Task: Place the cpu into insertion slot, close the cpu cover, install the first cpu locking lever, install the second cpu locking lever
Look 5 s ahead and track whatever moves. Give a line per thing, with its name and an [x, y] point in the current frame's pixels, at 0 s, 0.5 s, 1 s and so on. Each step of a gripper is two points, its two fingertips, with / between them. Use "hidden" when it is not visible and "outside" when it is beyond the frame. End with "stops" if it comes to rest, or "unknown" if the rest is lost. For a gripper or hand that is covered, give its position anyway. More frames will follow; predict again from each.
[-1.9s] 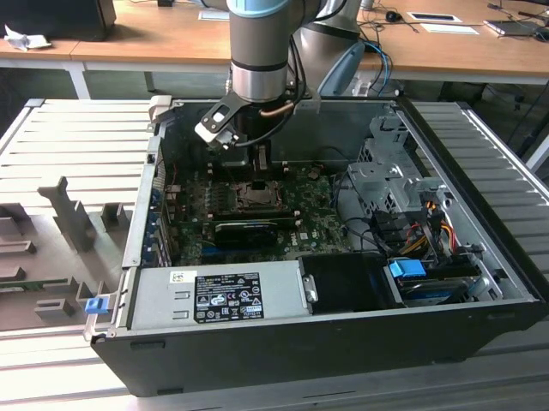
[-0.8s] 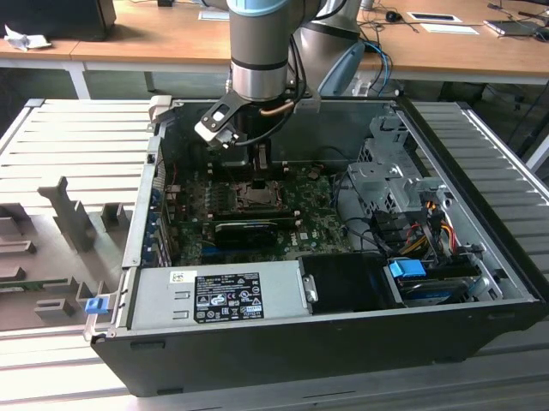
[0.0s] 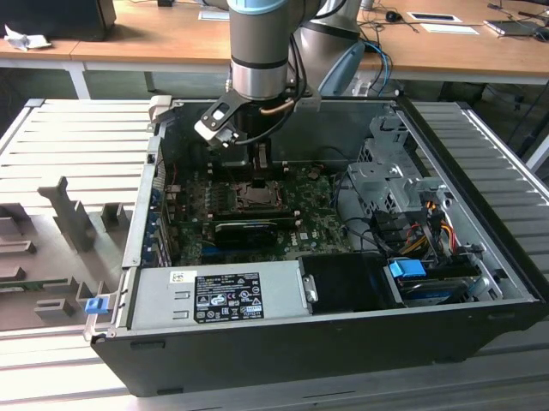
gripper: [259, 193]/[259, 192] [259, 192]/[259, 192] [259, 192]/[259, 192] [260, 191]/[259, 191] [260, 190]/[260, 190] [260, 187]/[260, 187] [260, 179]/[260, 179] [260, 170]/[260, 170] stops

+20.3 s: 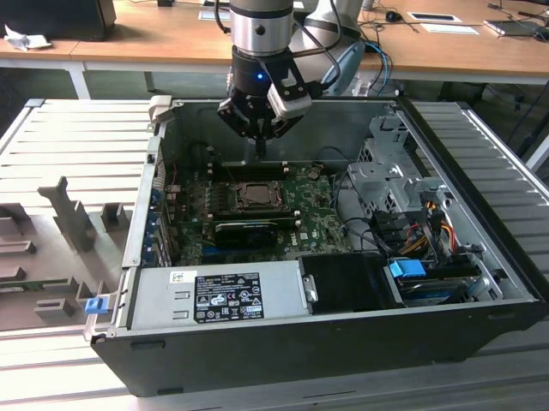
gripper: [261, 162]/[261, 162] [258, 162]/[258, 162] [256, 162]/[256, 162] [255, 162]/[255, 162] [254, 163]/[254, 163] [254, 163]/[253, 163] stops

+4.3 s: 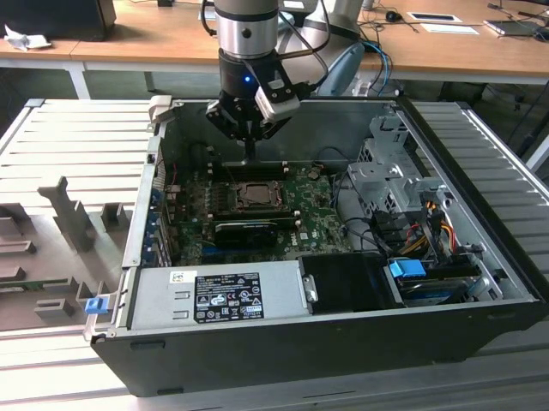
gripper: [250, 163]/[250, 163] [250, 163]/[249, 163] [249, 164]/[249, 164] [248, 164]/[247, 164] [247, 164]/[247, 164] [246, 164]/[246, 164] [246, 164]/[245, 164] [245, 165]/[245, 165] [244, 165]/[243, 165] [242, 165]/[242, 165] [237, 169]/[237, 169]

